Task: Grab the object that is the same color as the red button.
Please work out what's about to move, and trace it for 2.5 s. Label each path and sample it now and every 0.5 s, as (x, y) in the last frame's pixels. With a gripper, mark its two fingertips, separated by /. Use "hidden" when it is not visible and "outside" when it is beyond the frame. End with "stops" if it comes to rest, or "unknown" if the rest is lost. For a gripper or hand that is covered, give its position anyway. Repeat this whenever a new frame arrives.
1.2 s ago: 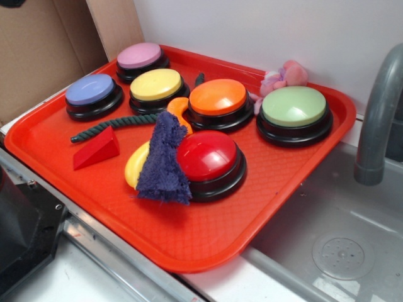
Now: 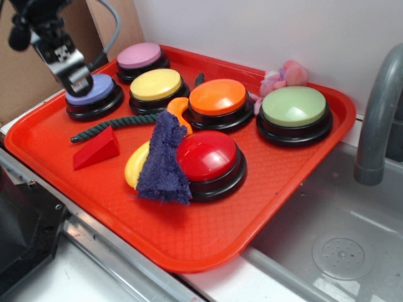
red wedge block: (98, 150) (98, 150) (98, 150) (90, 135) (78, 111) (66, 86)
robot's right gripper: (63, 64)/(87, 85) (82, 105)/(101, 129) (99, 134)/(114, 160) (102, 137)/(115, 160) (94, 127)/(108, 145) (74, 84)/(97, 92)

